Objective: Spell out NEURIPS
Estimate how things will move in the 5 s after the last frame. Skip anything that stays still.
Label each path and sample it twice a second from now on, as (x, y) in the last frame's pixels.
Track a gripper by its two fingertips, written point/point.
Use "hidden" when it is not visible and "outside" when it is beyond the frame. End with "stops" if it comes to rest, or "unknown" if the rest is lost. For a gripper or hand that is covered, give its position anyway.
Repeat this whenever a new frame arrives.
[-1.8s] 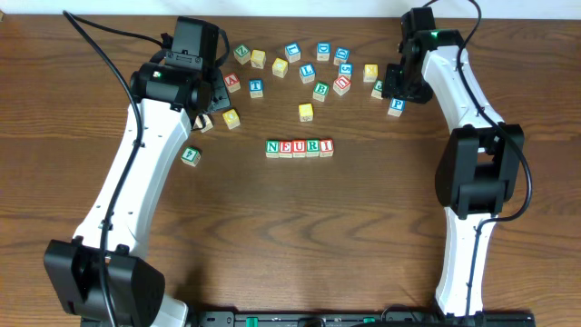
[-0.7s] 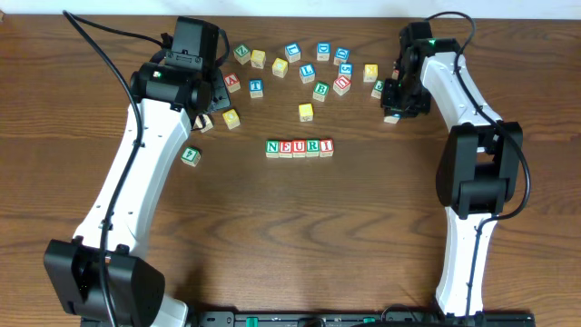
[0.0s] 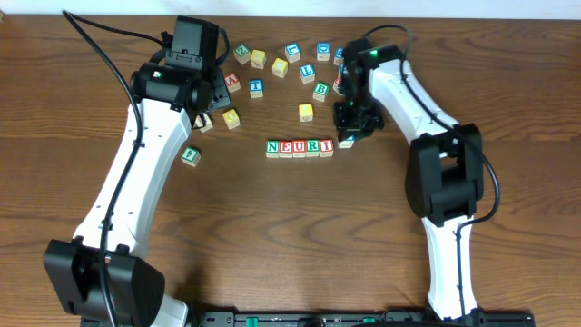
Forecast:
blue P block: (346, 140) (343, 147) (341, 149) (341, 149) (341, 149) (338, 150) stops
robot's left gripper: (190, 93)/(218, 88) (190, 93)/(218, 87) (190, 93)/(218, 87) (190, 93)/(218, 87) (190, 93)/(218, 87) (190, 93)/(218, 87) (190, 93)/(218, 87) (190, 93)/(218, 87) (190, 93)/(218, 87) (183, 91)/(223, 86) (179, 88)/(226, 86)
robot's right gripper: (343, 139)/(350, 139) (338, 147)/(347, 146) (337, 149)/(348, 148) (347, 134)/(361, 134) (355, 139)/(361, 139) (351, 147)/(358, 147) (346, 147)/(352, 147) (344, 107)/(361, 106) (344, 102)/(365, 102) (356, 82)/(380, 83) (373, 73)/(398, 76)

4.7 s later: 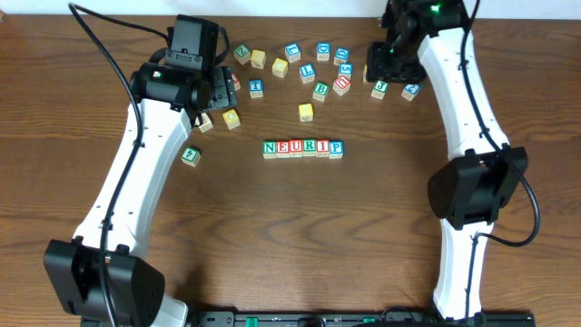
yellow S block: (306, 113) (306, 113) (306, 113) (306, 113) (306, 113) (306, 113) (306, 113) (315, 112) (341, 114) (361, 125) (361, 140)
robot's right gripper: (369, 77)/(394, 79) (372, 72)/(398, 74) (363, 61)/(389, 64) (306, 75)/(331, 73) (287, 89)/(310, 86) (292, 102)/(315, 99) (298, 108)/(312, 107) (306, 111)/(316, 111) (344, 102)/(354, 101) (356, 128)/(366, 127) (355, 135)/(366, 134)

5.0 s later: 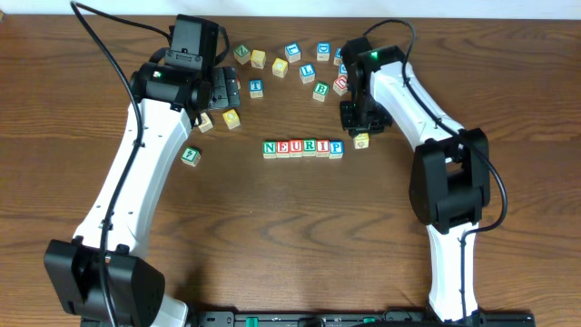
robot's right gripper: (355, 135)/(366, 134) (352, 136)/(367, 135) (354, 134)/(366, 133) (352, 121)/(365, 121) (353, 114)/(359, 114) (356, 124)/(361, 124) (359, 132)/(363, 132) (370, 137)/(372, 138) (376, 145)/(379, 146) (375, 155)/(378, 155) (372, 158)/(374, 158)

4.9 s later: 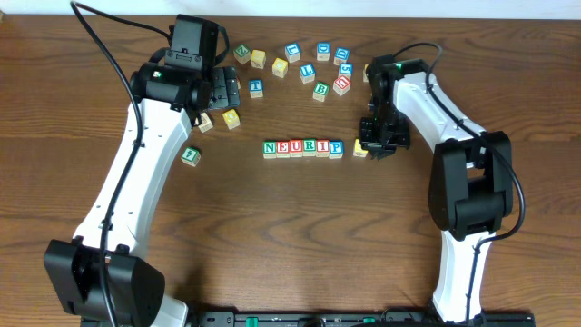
yellow S block: (360, 148) (360, 148) (357, 142) (355, 136) (355, 132) (356, 132) (356, 132) (356, 132) (357, 135) (359, 139) (360, 141)
robot's right gripper: (374, 157)/(375, 158) (366, 157)/(367, 157) (359, 149)/(361, 149) (356, 141)/(360, 141) (354, 117)/(360, 117) (351, 103)/(357, 104) (350, 113)/(356, 114) (354, 118)/(360, 118) (357, 121)/(361, 121) (363, 126)/(368, 127) (372, 132)/(377, 132)

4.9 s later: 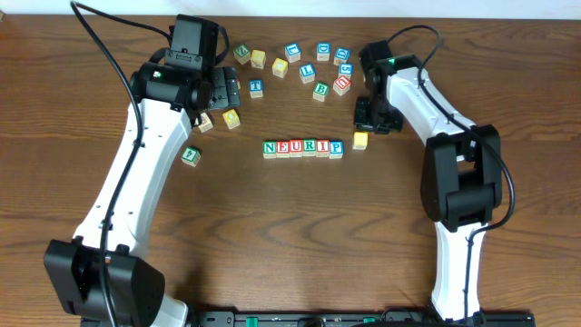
robot's right gripper: (371, 131)/(375, 132) (373, 133)/(379, 134) (375, 137)/(381, 138) (379, 143)/(386, 144) (376, 140)/(383, 141) (367, 134)/(375, 134) (360, 136)/(367, 136) (360, 125)/(366, 125) (354, 114)/(358, 114) (352, 116)/(352, 116) (347, 122)/(347, 122)

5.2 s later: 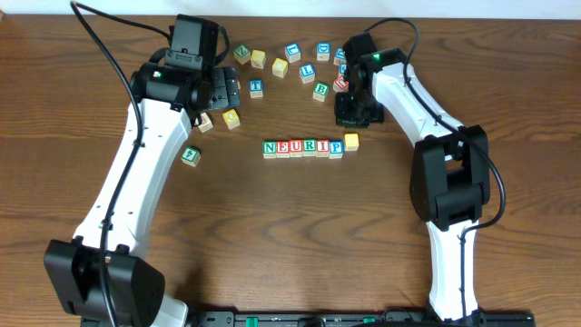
robot's right gripper: (348, 126)/(348, 126) (350, 132)/(350, 132) (351, 135)/(351, 135) (349, 135)/(349, 135) (363, 141)/(363, 141) (359, 144)/(359, 144) (354, 141)/(354, 141) (346, 138)/(346, 138) (333, 162)/(333, 162) (331, 168)/(331, 168) (331, 162)/(331, 162)

